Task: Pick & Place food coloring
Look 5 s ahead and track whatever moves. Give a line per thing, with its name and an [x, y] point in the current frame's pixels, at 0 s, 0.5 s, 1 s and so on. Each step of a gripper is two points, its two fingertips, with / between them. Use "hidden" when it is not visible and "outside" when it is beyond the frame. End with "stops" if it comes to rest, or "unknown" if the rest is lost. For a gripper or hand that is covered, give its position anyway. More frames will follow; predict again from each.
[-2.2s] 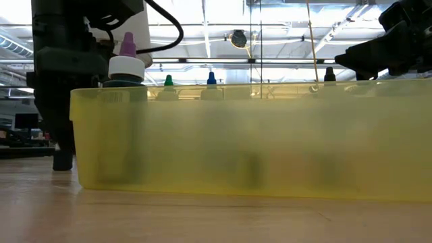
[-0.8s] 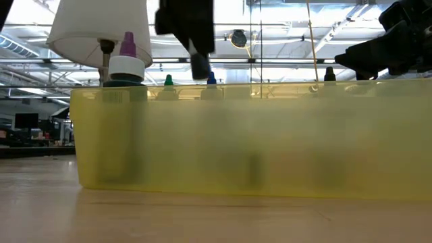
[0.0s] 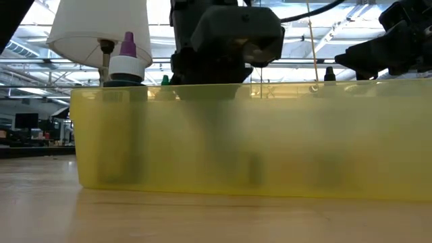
small dark food coloring bottle: hidden hidden hidden hidden hidden hidden hidden hidden hidden [72, 8] [186, 36]
robot's left gripper: [218, 146]/[223, 147] [218, 118]/[229, 112] [155, 37]/[157, 23] outside outside outside outside outside outside outside [192, 44]/[195, 39]

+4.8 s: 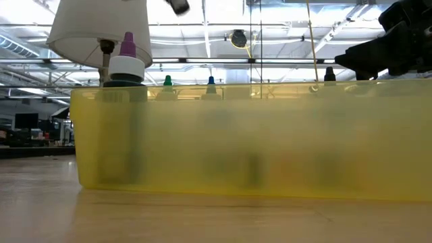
small dark food coloring bottle: [176, 2] [202, 88] hidden hidden hidden hidden hidden hidden hidden hidden hidden
robot's left gripper: outside [211, 83]/[215, 78] [197, 135]/[200, 134] [191, 141]/[200, 139] [193, 120]/[209, 108] outside outside [124, 45]/[115, 33] [133, 73]/[126, 62] [125, 80]/[121, 71] [119, 91]/[120, 85]

